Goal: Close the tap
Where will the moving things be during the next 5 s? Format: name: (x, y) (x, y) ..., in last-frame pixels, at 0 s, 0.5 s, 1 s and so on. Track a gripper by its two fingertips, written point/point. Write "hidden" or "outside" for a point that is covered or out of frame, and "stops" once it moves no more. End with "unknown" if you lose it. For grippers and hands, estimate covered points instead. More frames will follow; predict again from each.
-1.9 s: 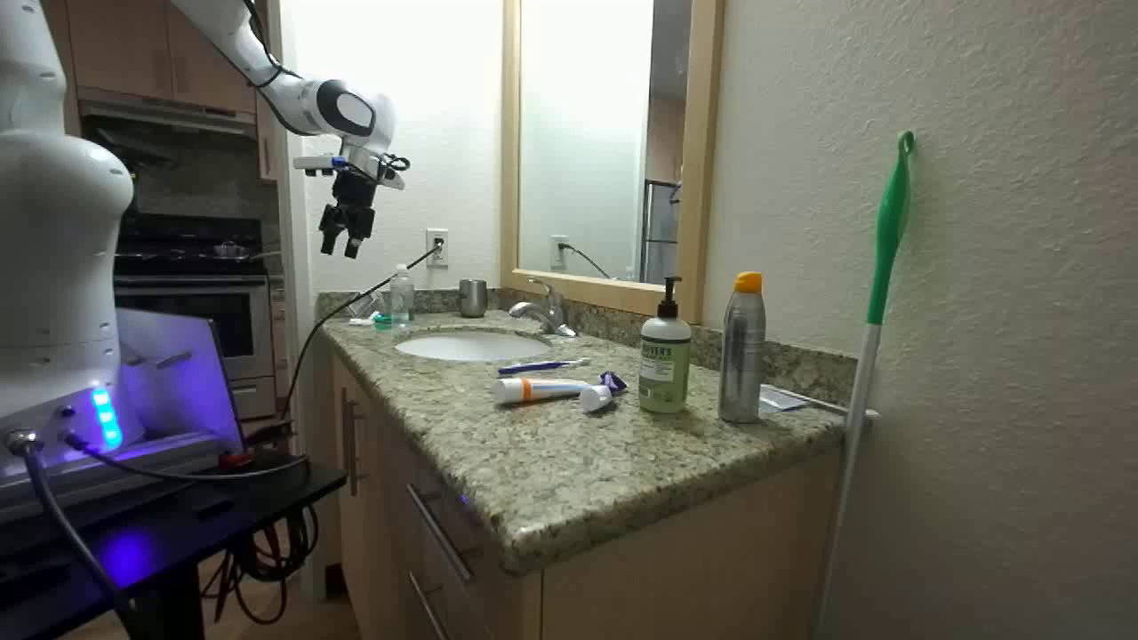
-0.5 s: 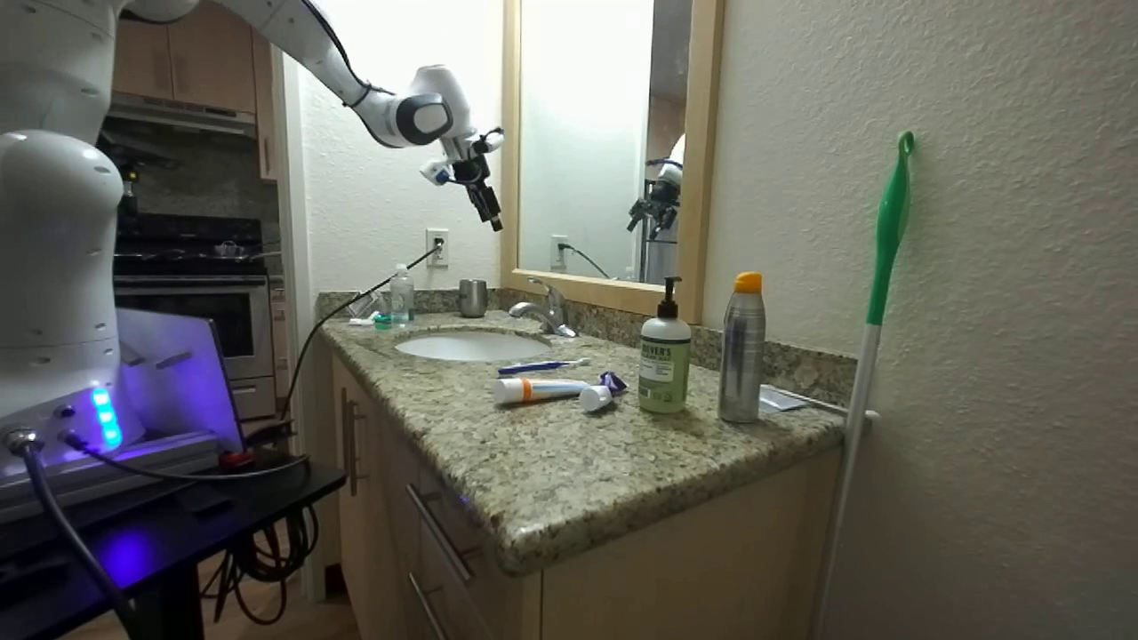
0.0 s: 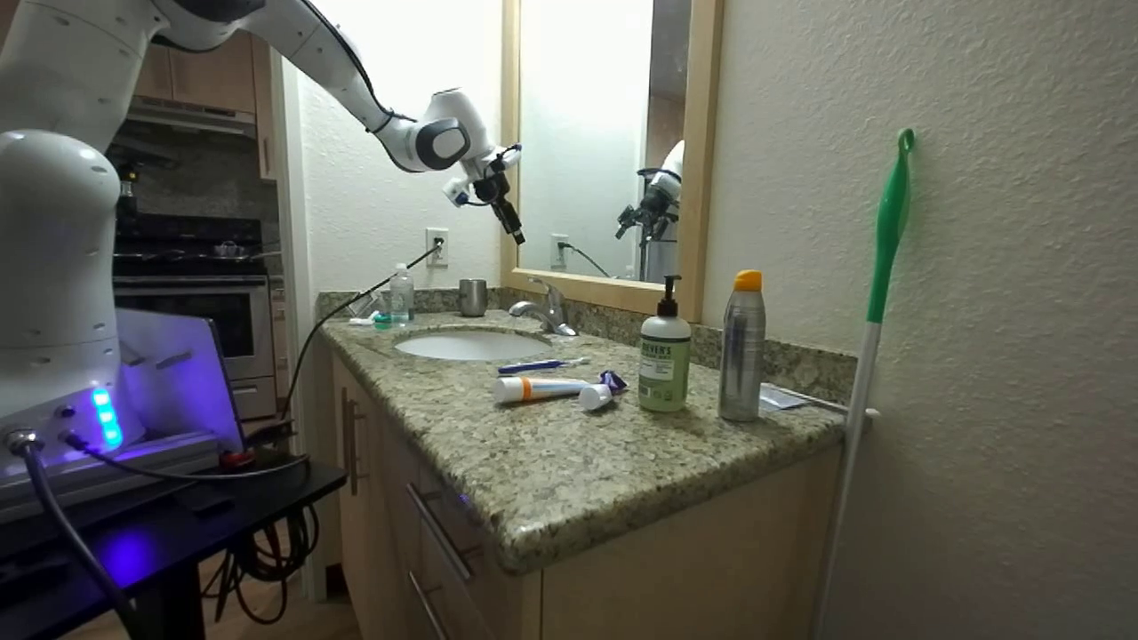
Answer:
gripper: (521, 244)/(511, 235) (537, 260)/(530, 253) (533, 271)/(529, 266) (540, 274)/(536, 267) (543, 287)/(540, 279) (539, 284)/(538, 278) (537, 284)/(536, 279) (524, 298)/(526, 298) (536, 276)/(534, 273) (533, 270)/(529, 267) (533, 283)/(529, 279)

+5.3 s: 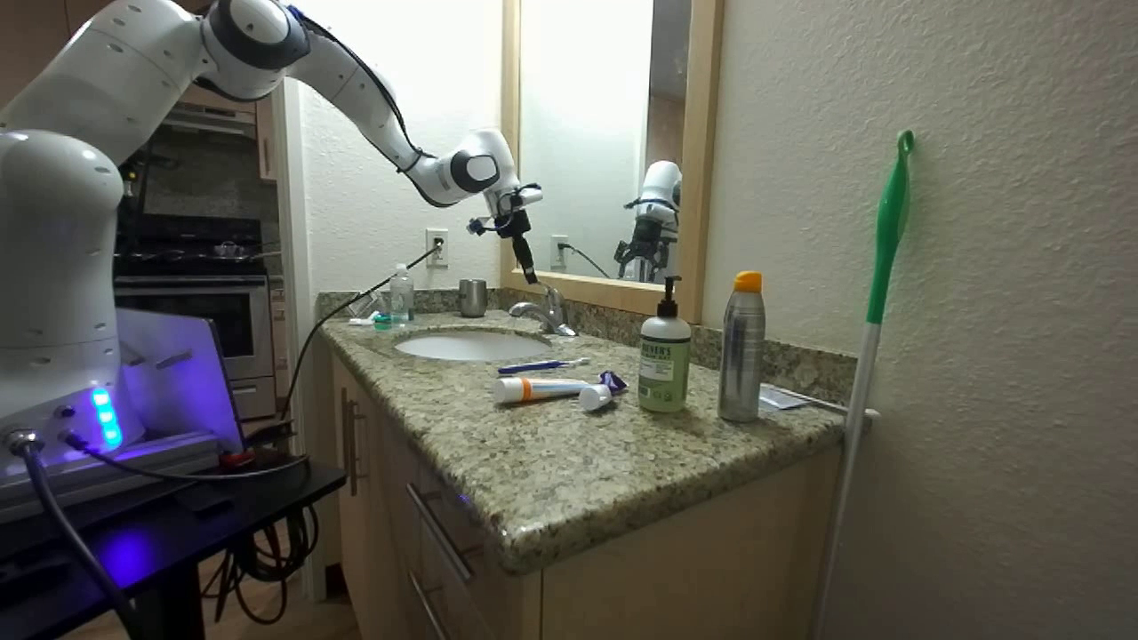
gripper: (533, 283)/(529, 279) (538, 281)/(534, 275) (536, 284)/(531, 279) (524, 286)/(521, 284) (513, 289)/(512, 290) (523, 245)/(520, 240) (528, 265)/(526, 260) (531, 270)/(530, 266) (532, 271)/(530, 266) (531, 302)/(534, 303) (536, 281)/(539, 281)

